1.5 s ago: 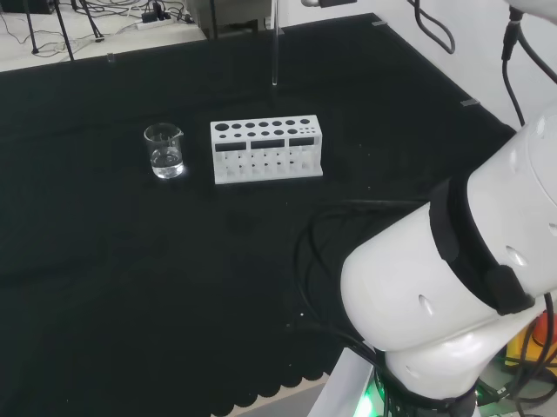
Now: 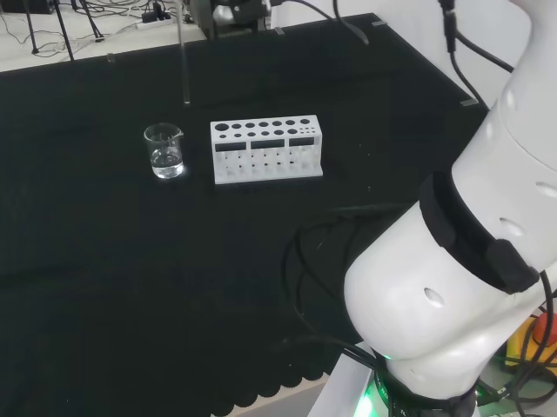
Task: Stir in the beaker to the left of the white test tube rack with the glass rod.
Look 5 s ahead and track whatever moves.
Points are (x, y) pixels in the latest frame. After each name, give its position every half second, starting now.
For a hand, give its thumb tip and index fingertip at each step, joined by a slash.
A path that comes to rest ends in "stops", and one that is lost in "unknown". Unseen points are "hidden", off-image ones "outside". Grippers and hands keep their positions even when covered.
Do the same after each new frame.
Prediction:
glass rod: (182, 43) (163, 53) (150, 64) (151, 79) (157, 95) (159, 109) (154, 114) (163, 110) (159, 111) stops
five-fingered robot hand: outside outside (147, 12)/(137, 16) (148, 24)/(139, 30) (153, 41)/(145, 49) (154, 60)/(147, 69) (148, 63)/(141, 73) (159, 60)/(152, 69) (154, 60)/(147, 69) stops

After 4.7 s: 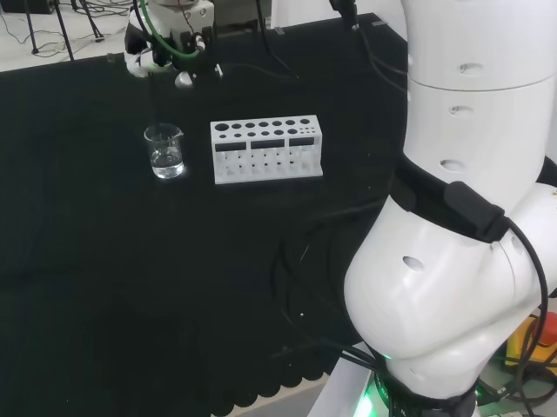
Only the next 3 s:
five-fingered robot hand: (146, 61)/(139, 70) (153, 62)/(146, 72) (160, 63)/(153, 73) (151, 64)/(144, 74) (153, 60)/(146, 69) (154, 62)/(147, 71) (144, 65)/(137, 73)

